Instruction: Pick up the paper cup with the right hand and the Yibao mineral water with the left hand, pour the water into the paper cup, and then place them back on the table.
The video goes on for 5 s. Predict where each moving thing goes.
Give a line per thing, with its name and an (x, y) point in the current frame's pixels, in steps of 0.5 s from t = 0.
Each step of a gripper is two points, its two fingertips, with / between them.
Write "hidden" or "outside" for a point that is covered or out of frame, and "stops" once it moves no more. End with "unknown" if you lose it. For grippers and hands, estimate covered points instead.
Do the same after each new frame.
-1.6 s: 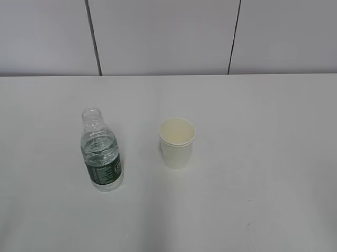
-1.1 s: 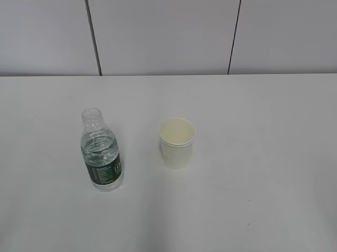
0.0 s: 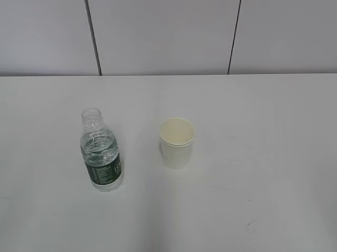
robot's left gripper: outside outside outside outside outside outside outside outside outside/(12, 126) outside/(11, 119) outside/(20, 140)
robot's right gripper: outside outside outside outside outside outside outside (318, 126)/outside (317, 124)/outside (311, 121)/outside (290, 136)/(317, 122)

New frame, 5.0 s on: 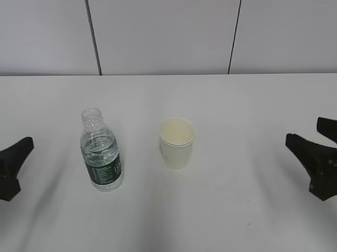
robot's left gripper: outside/(20, 140) (33, 177)/(55, 189) (43, 178)/(63, 194) (66, 168)/(86, 187) (93, 156)/(110, 173) (103, 153)/(120, 169) (105, 155)/(118, 166) stops
robot's right gripper: (290, 136)/(317, 122) (264, 153)/(287, 139) (245, 183)/(267, 163) (238, 178)/(260, 156) (238, 178)/(260, 156) (238, 178)/(260, 156) (238, 177)/(259, 156) (221, 169)/(238, 148) (191, 163)/(206, 140) (174, 157)/(189, 138) (163, 159)/(177, 140)

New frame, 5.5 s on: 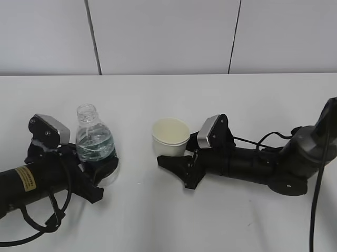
clear water bottle with green label: (96, 147) (81, 115) (87, 102) (98, 93) (95, 90) (92, 87) (91, 84) (91, 83) (93, 83) stops
white paper cup: (171, 142) (162, 140) (149, 142) (135, 144) (133, 141) (131, 137) (129, 132) (127, 126) (128, 133) (131, 136) (132, 141)
robot's left gripper: (102, 153)/(114, 162) (80, 118)/(94, 127) (88, 90)/(103, 99) (101, 94)/(113, 106) (100, 91)/(111, 106) (96, 81)/(106, 97) (89, 67)/(99, 84) stops
robot's right gripper: (161, 159)/(172, 143) (154, 161)/(161, 142) (134, 167)/(140, 148) (129, 166)/(134, 149) (130, 165)/(136, 148) (130, 162)/(135, 144) (127, 155)/(132, 137) (124, 147)/(128, 131) (126, 155)/(130, 137) (130, 156)/(135, 138) (134, 167)/(137, 148)

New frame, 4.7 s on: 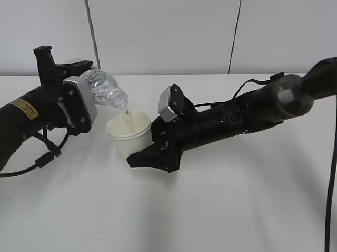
white paper cup: (132, 138) (132, 143) (133, 148) (135, 147) (137, 148) (137, 148) (137, 148) (137, 148) (137, 148) (135, 140) (133, 136)
robot's left gripper: (91, 67)/(97, 83) (91, 67)/(97, 83) (91, 67)/(97, 83) (91, 67)/(96, 83) (91, 67)/(96, 82) (91, 67)/(96, 82) (91, 67)/(96, 82) (91, 66)/(95, 81) (91, 65)/(95, 80) (90, 73)/(96, 88) (87, 75)/(99, 87)
robot's right gripper: (132, 160)/(136, 142) (133, 168)/(136, 148) (136, 173)/(137, 153) (141, 171)/(141, 151) (143, 172)/(143, 153) (143, 172)/(143, 153) (143, 172)/(143, 153) (143, 173)/(143, 153) (143, 172)/(144, 153) (140, 164)/(141, 145) (138, 160)/(139, 140)

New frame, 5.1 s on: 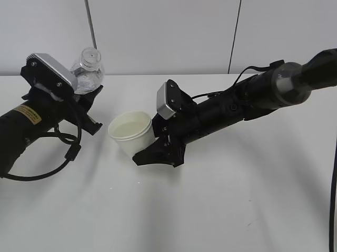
clear water bottle with green label: (86, 82) (86, 81) (92, 87) (103, 98) (114, 110) (125, 128) (131, 140) (132, 141) (130, 142) stops
white paper cup: (133, 136) (150, 134) (164, 130) (177, 125) (190, 120) (198, 122) (204, 121) (206, 120) (205, 123) (205, 125) (204, 127)
robot's left gripper: (87, 76)/(99, 86) (89, 79)/(102, 87) (97, 87)/(109, 95) (111, 103)/(122, 111) (122, 117)/(131, 125) (134, 138)/(142, 146) (140, 148)/(146, 157) (139, 150)/(145, 160) (138, 148)/(145, 162) (132, 148)/(142, 165) (115, 163)/(124, 180)
robot's right gripper: (138, 159)/(139, 140) (144, 156)/(146, 139) (169, 143)/(174, 130) (170, 133)/(176, 119) (179, 133)/(188, 121) (188, 140)/(198, 127) (194, 132)/(207, 121) (195, 136)/(208, 125) (193, 139)/(209, 126) (193, 144)/(209, 130) (204, 154)/(221, 142)

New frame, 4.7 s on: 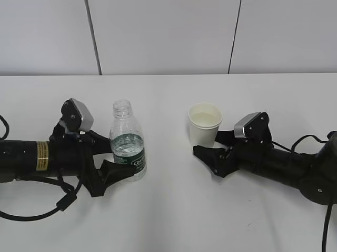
robot's left gripper: (122, 150)/(132, 167) (107, 166)/(117, 182) (67, 148)/(81, 158) (25, 131)/(45, 133) outside/(10, 126) outside/(0, 136) outside outside outside outside outside
robot's right gripper: (196, 150)/(213, 137) (210, 156)/(229, 144) (235, 140)/(258, 136) (255, 126)/(279, 127) (268, 114)/(294, 117) (271, 122)/(298, 123) (284, 95)/(316, 94) (289, 85)/(321, 84) (322, 119)/outside outside outside

